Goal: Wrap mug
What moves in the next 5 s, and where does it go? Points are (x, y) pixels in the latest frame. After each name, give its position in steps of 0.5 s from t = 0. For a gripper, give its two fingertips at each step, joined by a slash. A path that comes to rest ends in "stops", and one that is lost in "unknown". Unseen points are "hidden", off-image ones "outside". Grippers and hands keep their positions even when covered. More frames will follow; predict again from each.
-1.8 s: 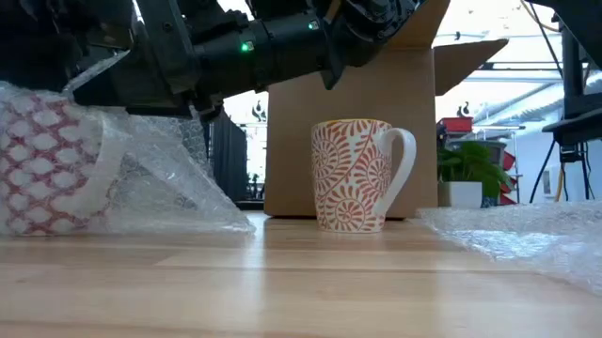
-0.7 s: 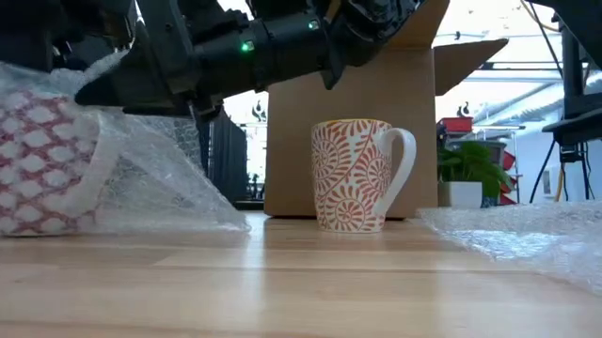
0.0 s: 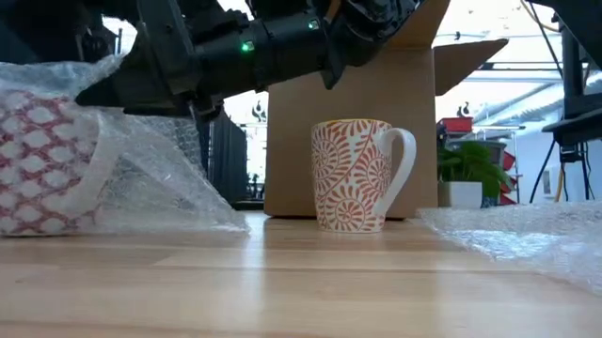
left gripper: (102, 83)/(83, 83) (124, 128)/(113, 124) (127, 127)/(116, 124) (127, 127)/(116, 124) (127, 127)/(116, 124) (128, 126)/(116, 123) (123, 125)/(112, 122) (110, 112)/(98, 110) (106, 77)/(93, 76) (126, 35)/(114, 32) (108, 60)/(97, 59)
right gripper: (75, 100)/(81, 97) (75, 100)/(81, 97) (132, 91)/(142, 97) (159, 106)/(171, 107) (155, 112)/(166, 98) (119, 64)/(135, 77) (78, 42)/(94, 58) (70, 53)/(78, 62) (76, 72)/(83, 79) stops

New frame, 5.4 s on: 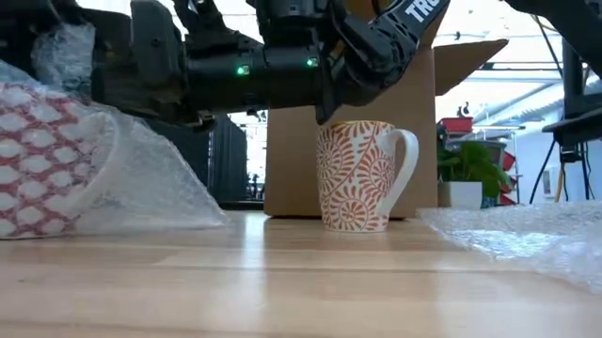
left gripper: (87, 94)/(75, 94) (84, 104)/(73, 103) (68, 100)/(57, 98) (62, 98)/(51, 96) (69, 106)/(57, 104) (68, 110)/(57, 108) (64, 112)/(53, 110) (64, 113)/(53, 111) (64, 108)/(53, 106) (49, 94)/(38, 92) (45, 94)/(34, 92)
right gripper: (73, 75)/(81, 81) (51, 54)/(67, 63) (42, 65)/(55, 70) (41, 79)/(50, 81) (40, 80)/(49, 82) (25, 65)/(36, 70) (18, 64)/(28, 69) (20, 69)/(29, 74) stops

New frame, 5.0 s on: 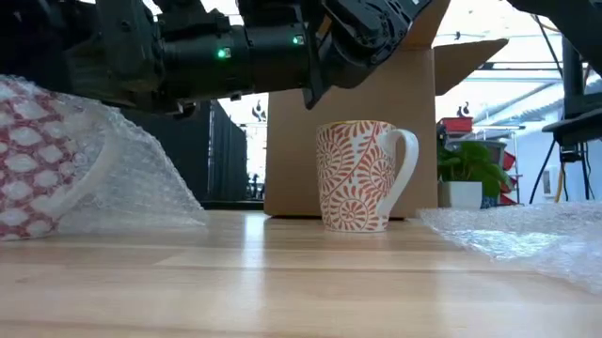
left gripper: (45, 94)/(34, 92) (47, 95)/(35, 94) (58, 93)/(47, 91) (65, 106)/(54, 104) (60, 104)/(49, 102) (61, 92)/(50, 90) (74, 65)/(59, 60) (53, 71)/(39, 68) (39, 107)/(28, 105) (28, 98)/(17, 96) (24, 84)/(5, 84)

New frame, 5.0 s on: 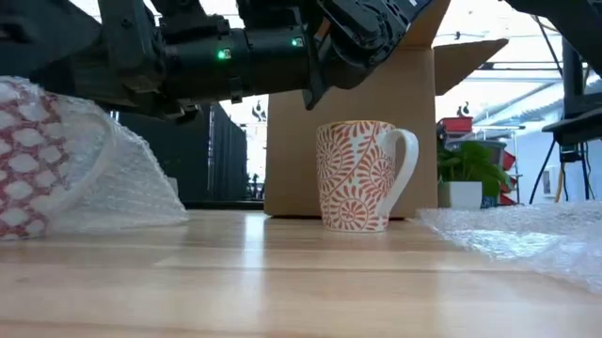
red lattice-patterned mug: (34, 161) (34, 161) (34, 161) (35, 161) (38, 161) (38, 161) (41, 138) (51, 83) (60, 27) hidden hidden
bubble wrap sheet: (74, 164) (74, 164) (74, 164) (77, 165) (81, 165) (81, 165) (79, 143) (73, 86) (68, 30) hidden hidden
left gripper: (24, 84)/(5, 84) (22, 83)/(4, 83) (20, 81)/(3, 81) (19, 82)/(2, 84) (20, 88)/(2, 91) (26, 99)/(2, 103) (33, 113)/(2, 117) outside outside outside outside
right gripper: (26, 76)/(35, 80) (26, 76)/(34, 80) (26, 77)/(34, 81) (25, 77)/(34, 81) (25, 78)/(34, 81) (25, 79)/(34, 83) (68, 68)/(77, 71) (174, 40)/(183, 43) (279, 12)/(290, 15) (356, 18)/(358, 40) (427, 32)/(418, 75)

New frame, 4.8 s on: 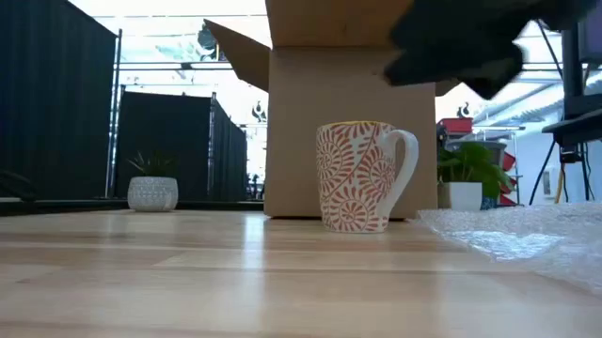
left gripper: outside outside outside (348, 61)/(334, 61) (350, 90)/(334, 90) (353, 127)/(334, 127) (351, 109)/(330, 109) (349, 92)/(326, 92) outside outside outside
right gripper: (390, 36)/(384, 76) (493, 35)/(475, 79) outside outside outside outside outside outside outside outside outside

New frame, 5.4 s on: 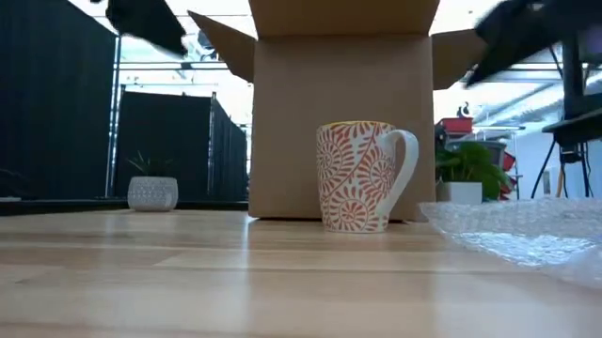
orange floral mug: (360, 176) (360, 176) (379, 172) (480, 95) (575, 145) (591, 152) (594, 160) (597, 168) stops
left gripper: (186, 33)/(186, 54) (227, 102)/(221, 120) (240, 108)/(230, 124) (257, 92)/(246, 112) (278, 86)/(266, 109) (280, 98)/(267, 119) (281, 96)/(269, 118) (283, 94)/(271, 117) (287, 87)/(276, 115) (294, 78)/(283, 112) (298, 72)/(287, 111)
right gripper: (475, 31)/(466, 85) (367, 105)/(350, 118) (364, 179)/(357, 161) (492, 104)/(467, 98) (598, 158)/(568, 147) (600, 161)/(583, 152) outside outside outside outside outside

